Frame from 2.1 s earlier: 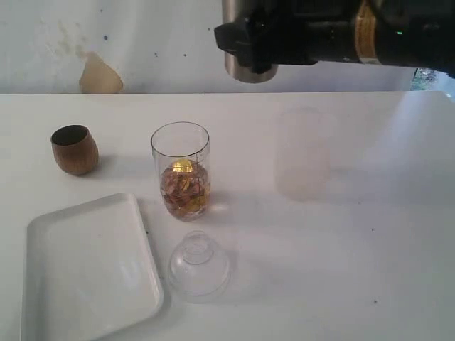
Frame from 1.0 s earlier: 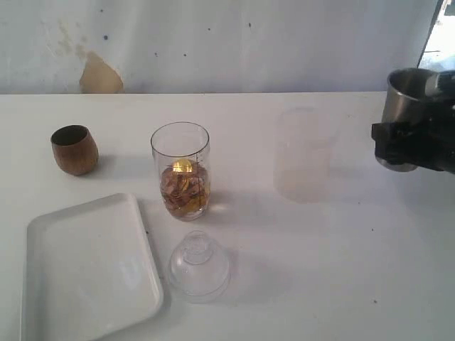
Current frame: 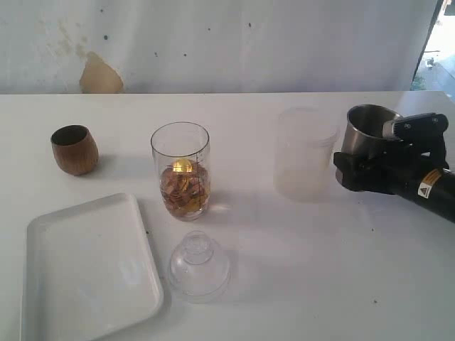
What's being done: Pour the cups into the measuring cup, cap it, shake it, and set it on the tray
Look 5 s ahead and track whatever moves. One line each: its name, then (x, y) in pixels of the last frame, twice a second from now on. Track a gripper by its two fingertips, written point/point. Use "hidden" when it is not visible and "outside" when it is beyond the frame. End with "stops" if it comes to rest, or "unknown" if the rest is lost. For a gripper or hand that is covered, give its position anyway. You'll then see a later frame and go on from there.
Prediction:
steel cup: (368, 147) (346, 149) (328, 148) (365, 135) (368, 142) (370, 149) (370, 153) stops
translucent plastic cup: (306, 153) (291, 151) (270, 148) stops
robot's right gripper: (336, 157)/(371, 150) (317, 161)/(350, 149) (301, 162)/(334, 148) (337, 146)/(374, 136) (339, 160)/(375, 152) (337, 163)/(372, 155) (333, 162)/(380, 152) (329, 169)/(375, 157) (333, 168)/(382, 159) (336, 174)/(387, 166) (347, 174)/(404, 165)

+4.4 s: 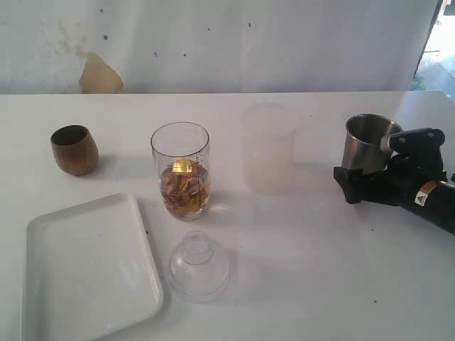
robot's right gripper: (336, 172)/(386, 164) (346, 172)/(402, 164) (344, 182)/(402, 175) (309, 141)/(348, 128) (310, 141)/(336, 136) (333, 134)/(339, 132) (431, 131)/(431, 131) (340, 208)/(340, 208) (239, 235)/(266, 213) (181, 248)/(218, 220) (180, 264)/(218, 237)

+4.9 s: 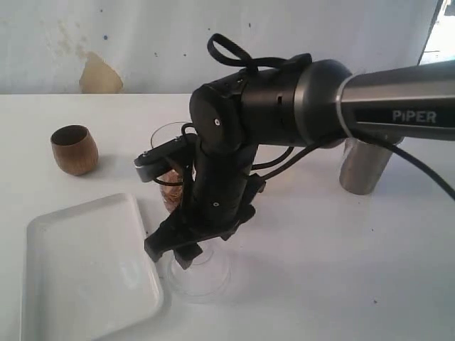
clear domed lid: (199, 268) (198, 270) (197, 272) (197, 263) (199, 206) (191, 132) (185, 121) (181, 129) stops
robot's right gripper: (182, 262)/(220, 236) (182, 260)/(208, 242) (181, 265)/(214, 242) (178, 272)/(210, 249) (187, 222)/(214, 202) (180, 111)/(211, 96) (169, 119)/(198, 106) (171, 125)/(199, 112) (170, 127)/(198, 114) (162, 117)/(197, 100) (176, 82)/(194, 74)

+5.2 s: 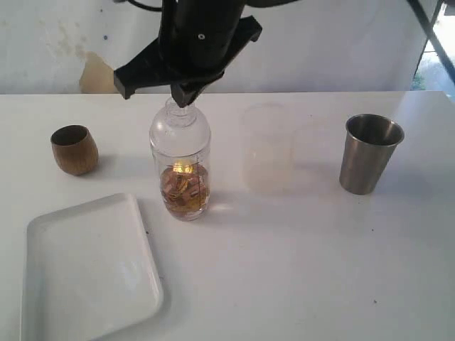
robot's right gripper: (181, 103)/(182, 102) (189, 131)/(189, 131) (196, 121)/(196, 121) (188, 112)/(188, 112) (200, 124)/(200, 124) (190, 118)/(190, 118) (170, 69)/(170, 69) (174, 105)/(174, 105) (176, 111)/(176, 111) (174, 103)/(174, 103) (176, 98)/(176, 98)

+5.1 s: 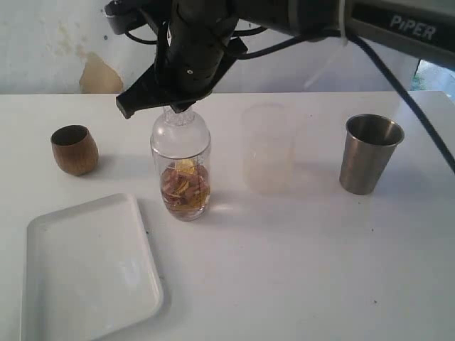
clear domed lid: (181, 131) (180, 129) (180, 129) (180, 129) (180, 129) (180, 129) (180, 129) (177, 128) (176, 127) (179, 124) (181, 120)
clear measuring cup: (182, 170) (182, 170) (182, 170) (182, 170) (182, 170) (182, 170) (182, 170) (180, 170) (179, 169) (182, 165) (183, 161)
robot's right gripper: (178, 106)/(178, 106) (176, 104)/(176, 104) (151, 81)/(199, 57) (129, 64)/(192, 39) (121, 80)/(192, 44) (121, 123)/(193, 89) (154, 164)/(217, 132) (147, 194)/(204, 158) (163, 184)/(218, 154) (172, 176)/(227, 156) (164, 176)/(217, 156)

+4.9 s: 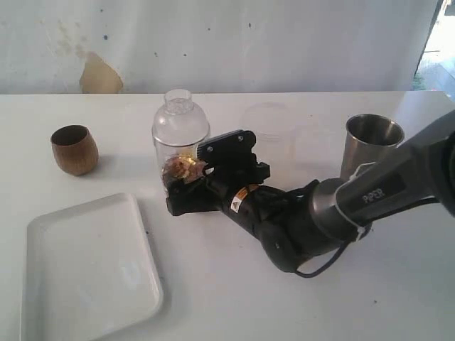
clear domed lid: (181, 120) (181, 120) (180, 120) (180, 120) (176, 121) (194, 74) hidden (348, 7) (332, 22) (321, 40) (314, 49)
clear measuring cup: (183, 161) (183, 162) (183, 162) (182, 162) (179, 164) (199, 125) (286, 54) (360, 59) (362, 68) (358, 77) (356, 76)
robot's right gripper: (168, 180)/(221, 160) (154, 171)/(207, 150) (150, 162)/(202, 142) (148, 154)/(201, 134) (152, 153)/(196, 136) (140, 133)/(187, 109) (250, 26)/(308, 2) (324, 45)/(380, 11) (318, 79)/(360, 35) (318, 78)/(350, 26) (316, 85)/(341, 31)

